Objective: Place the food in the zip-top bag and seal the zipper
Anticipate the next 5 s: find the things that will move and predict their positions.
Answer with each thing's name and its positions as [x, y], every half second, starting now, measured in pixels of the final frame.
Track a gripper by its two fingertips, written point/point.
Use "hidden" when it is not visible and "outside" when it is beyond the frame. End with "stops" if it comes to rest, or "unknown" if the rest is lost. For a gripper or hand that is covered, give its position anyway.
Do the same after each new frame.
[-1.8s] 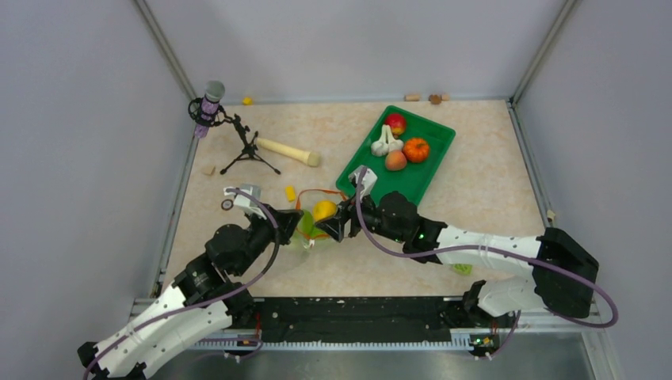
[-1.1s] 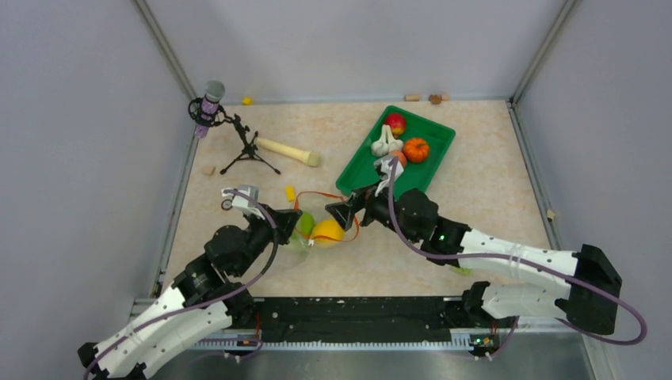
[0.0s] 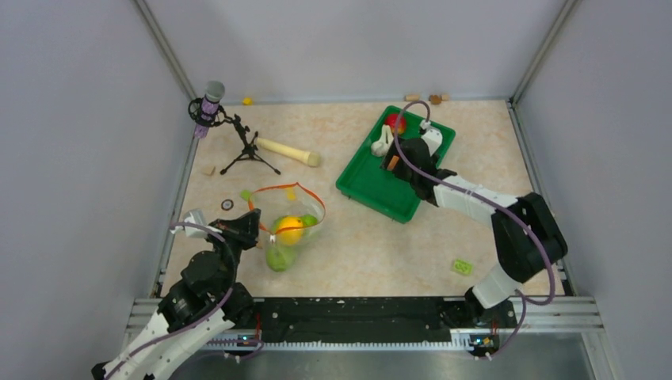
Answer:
yellow lemon: [290, 230] [275, 229] [274, 230] [283, 231] stops
peach: [396, 160] [396, 160] hidden [379, 153] [339, 186] [306, 214] [303, 225] [302, 231] [305, 231] stops
robot's left gripper: [256, 209]/[256, 209] [254, 210]/[254, 209] [256, 209]/[256, 209] [268, 211]/[268, 211] stops
robot's right gripper: [385, 159]/[409, 170] [384, 162]/[407, 173] [389, 159]/[402, 165] [381, 159]/[396, 162] [327, 188]/[340, 179] [296, 221]/[308, 207] [294, 220]/[308, 204] [290, 220]/[311, 200] [295, 221]/[316, 200] [345, 168]/[373, 158] [395, 146]/[425, 147]

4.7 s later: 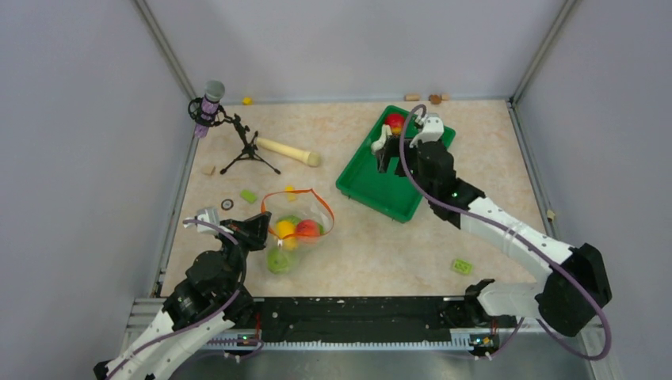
small orange pumpkin: hidden [416, 150] [416, 150] hidden hidden hidden [372, 163] [331, 192] [299, 212] [289, 208] [291, 203]
robot's right gripper: [377, 151]/[408, 151] [400, 149]/[429, 147] [400, 154]/[427, 148] [400, 152]/[426, 147] [403, 149]/[426, 145] [396, 136]/[423, 134] [356, 176]/[380, 169] [311, 211]/[331, 191] [289, 226]/[306, 203] [279, 223]/[298, 202] [281, 216]/[303, 199]

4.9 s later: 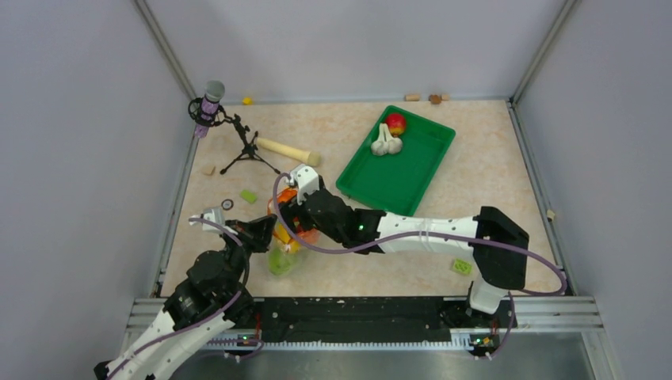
clear zip-top bag with red zipper: [293, 231] [298, 232] [294, 239] [296, 237] [297, 235] [297, 235] [306, 225] [312, 224] [316, 224] [311, 224] [310, 225]
yellow lemon: [286, 236] [293, 242] [285, 244] [284, 243] [284, 242] [284, 242] [293, 237] [299, 239] stops
peach: [308, 235] [312, 232] [298, 253] [297, 256] [298, 255] [298, 255] [312, 247] [318, 249] [322, 251] [316, 253] [315, 254]
small orange pumpkin: [290, 203] [297, 207] [295, 223] [294, 228] [294, 228] [294, 228] [297, 212] [303, 214] stops
round pale green fruit: [281, 261] [286, 262] [270, 256] [266, 255] [266, 255] [266, 255] [293, 258] [306, 262] [316, 266] [312, 266] [310, 265]
bright green pear-shaped fruit: hidden hidden [306, 246] hidden [306, 240] [306, 240] [316, 227] [324, 230] [330, 233] [326, 235] [325, 236]
robot's left gripper: [274, 215]/[274, 215] [287, 221]/[287, 221] [284, 218]/[284, 218] [280, 216]/[280, 216] [278, 215]/[278, 215] [278, 215]/[278, 215] [285, 218]/[285, 218] [289, 217]/[289, 217] [289, 221]/[289, 221] [282, 217]/[282, 217] [283, 213]/[283, 213]
robot's right gripper: [280, 216]/[302, 199] [285, 222]/[306, 203] [282, 243]/[299, 215] [288, 245]/[305, 215] [314, 220]/[340, 197] [322, 226]/[334, 217] [324, 202]/[324, 202] [344, 174]/[344, 173] [333, 185]/[355, 168] [362, 152]/[392, 143] [375, 137]/[401, 134]

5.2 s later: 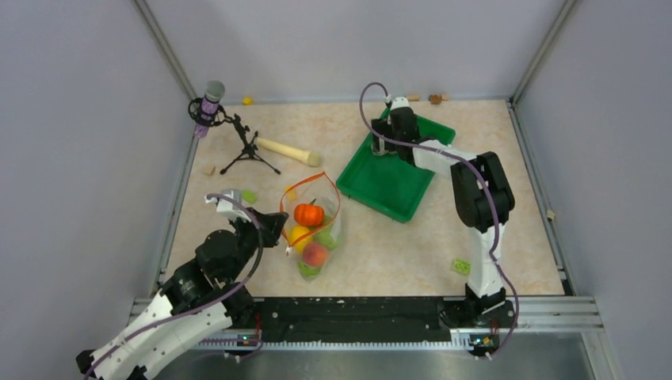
white garlic bulb: [386, 142] [383, 140] [381, 141] [389, 138] [392, 145] [395, 155] [383, 162] [368, 168] [329, 200] [313, 226] [313, 244]
robot's right gripper: [375, 142]/[400, 138] [375, 142]/[398, 138] [378, 141]/[392, 138] [388, 142]/[397, 141] [391, 150]/[398, 148] [394, 157]/[400, 156] [401, 160]/[406, 159] [373, 163]/[378, 159] [318, 201]/[321, 194] [318, 223]/[321, 212] [318, 233]/[326, 200]

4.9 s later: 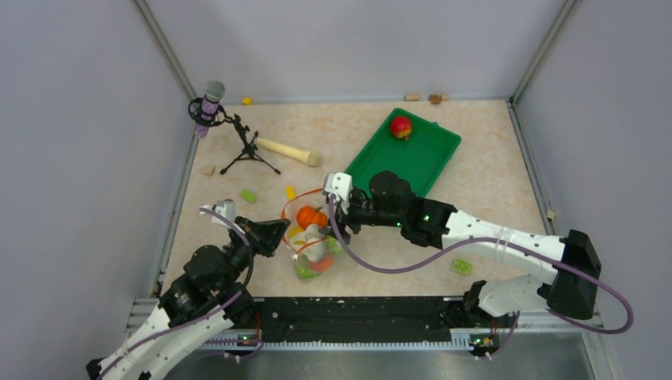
robot's right gripper: [319, 230]/[325, 204] [316, 211]/[334, 178] [335, 173]/[363, 151] [372, 137]/[402, 129] [388, 144]/[413, 141] [388, 142]/[411, 140] [388, 135]/[410, 136] [390, 130]/[411, 134] [390, 130]/[408, 137] [397, 121]/[410, 131] [397, 124]/[408, 132]

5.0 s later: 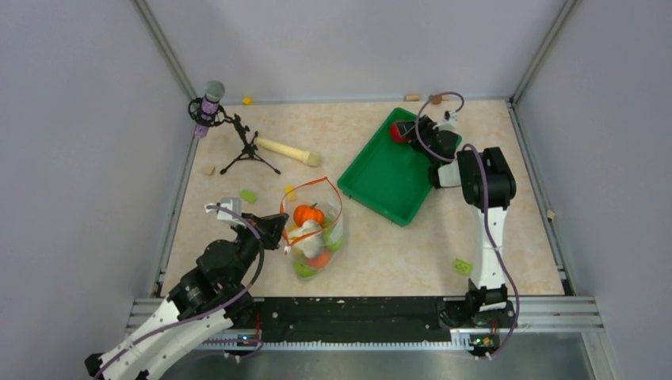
clear zip-top bag with red zipper: [312, 228] [313, 228] [313, 228] [314, 228] [315, 228] [316, 228] [319, 229] [324, 231] [346, 227] [378, 233] [378, 234]
yellow lemon: [298, 238] [299, 238] [299, 238] [299, 238] [300, 238] [300, 238] [303, 239] [311, 239] [323, 232] [353, 238] [354, 238]
peach: [318, 257] [319, 257] [319, 257] [319, 257] [320, 257] [321, 257] [323, 259] [328, 261] [345, 257] hidden hidden
small orange pumpkin: [309, 216] [309, 216] [309, 216] [309, 216] [308, 216] [308, 216] [311, 216] [315, 218] [334, 213] [364, 215] [364, 215]
white garlic bulb: [309, 239] [309, 240] [309, 240] [310, 240] [310, 241] [310, 241] [313, 242] [318, 246] [340, 238] [376, 246] [378, 246]
red apple: [400, 132] [381, 137] [359, 142] [333, 171] [319, 209] [327, 219] [331, 220] [336, 225] [359, 218] [394, 220] [394, 221]
round pale green fruit: [306, 266] [306, 266] [306, 266] [307, 266] [307, 266] [307, 266] [308, 266] [310, 268] [326, 260] [356, 262] [357, 262]
bright green pear-shaped fruit: [331, 236] [331, 236] [332, 236] [332, 237] [333, 238] [335, 239] [337, 241] [337, 242] [356, 235] [390, 239] [391, 239]
robot's left gripper: [285, 214]/[285, 214] [285, 214]/[285, 214] [287, 215]/[287, 215] [287, 216]/[287, 216] [288, 216]/[288, 216] [289, 217]/[289, 217] [294, 218]/[294, 218] [310, 227]/[310, 227] [320, 224]/[336, 241] [334, 229]/[342, 259] [348, 248]/[355, 282]
robot's right gripper: [397, 123]/[408, 132] [397, 130]/[408, 136] [387, 116]/[399, 117] [315, 187]/[327, 171] [306, 213]/[323, 192] [312, 212]/[331, 187] [320, 207]/[343, 191] [338, 193]/[341, 191] [374, 188]/[375, 188] [413, 190]/[413, 190] [403, 188]/[403, 188]

